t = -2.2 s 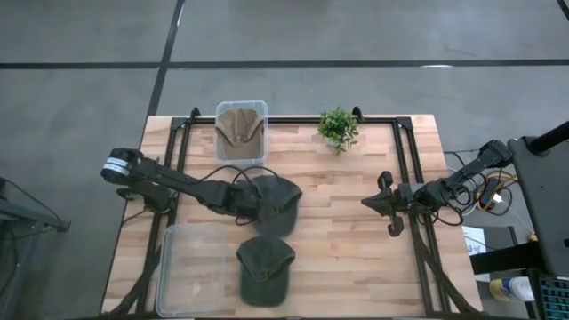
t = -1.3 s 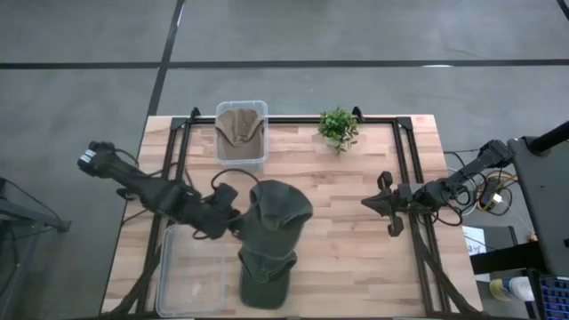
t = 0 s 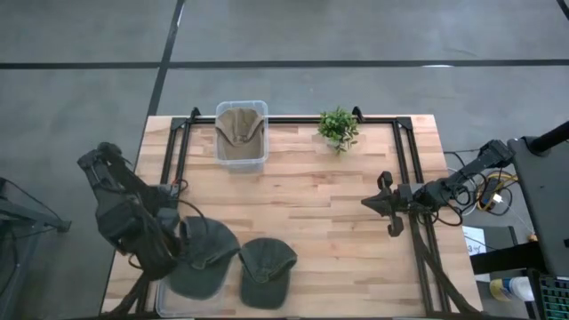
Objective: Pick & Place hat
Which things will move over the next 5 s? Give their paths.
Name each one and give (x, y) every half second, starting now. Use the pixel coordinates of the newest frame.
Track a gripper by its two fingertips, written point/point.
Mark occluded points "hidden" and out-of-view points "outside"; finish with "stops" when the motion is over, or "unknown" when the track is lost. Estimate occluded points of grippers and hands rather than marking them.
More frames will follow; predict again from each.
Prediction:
dark gray cap: (203, 258) (189, 271) (198, 271) stops
robot's left gripper: (175, 255)/(175, 255) (172, 270)/(172, 270) (183, 271)/(184, 271) (169, 273)/(181, 274) (226, 246)/(234, 247) (256, 247)/(262, 251) (267, 265)/(274, 271) (288, 274)/(295, 279) (292, 277)/(299, 282) (263, 272)/(272, 276) (254, 257)/(262, 261)

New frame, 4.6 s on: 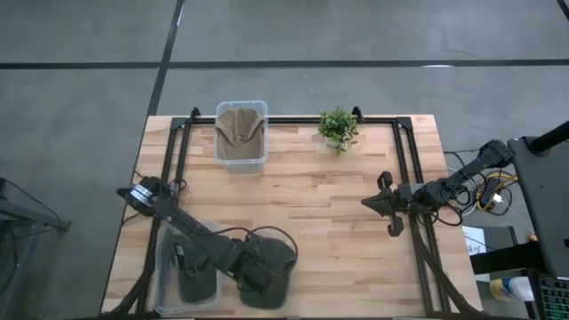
dark green cap: (266, 272) (266, 272) (266, 272) (266, 273) (267, 277) (272, 278) (273, 278) (273, 278) (273, 277) (259, 260) (263, 249)
robot's left gripper: (259, 268)/(268, 272) (250, 251)/(259, 255) (241, 242)/(250, 246) (243, 249)/(252, 253) (238, 258)/(247, 262) (239, 267)/(248, 270) (243, 261)/(252, 264) (249, 264)/(250, 264) (253, 261)/(253, 261) (247, 242)/(247, 242) (258, 231)/(258, 231)

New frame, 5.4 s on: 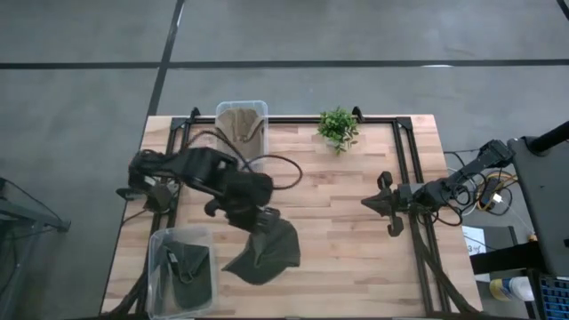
dark gray cap: (189, 276) (189, 276) (189, 276) (189, 276) (190, 273) (195, 269) stops
dark green cap: (266, 252) (229, 252) (204, 261) (188, 268) (186, 267) (194, 262) stops
clear plastic bin: (182, 273) (182, 273) (182, 273) (182, 273) (185, 271) (193, 267) (198, 265) stops
robot's left gripper: (254, 230)/(254, 230) (217, 227)/(217, 227) (184, 233)/(184, 233) (162, 251)/(162, 251) (169, 243)/(169, 243) (181, 233)/(181, 233) (182, 225)/(191, 229) (204, 185)/(209, 192) (208, 174)/(208, 184) (208, 167)/(208, 178) (217, 192)/(215, 204)

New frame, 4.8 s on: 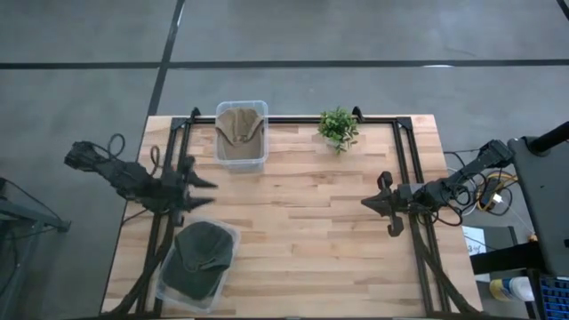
robot's left gripper: (215, 183)/(214, 194) (213, 192)/(210, 203) (215, 195)/(212, 206) (219, 190)/(218, 200) stops

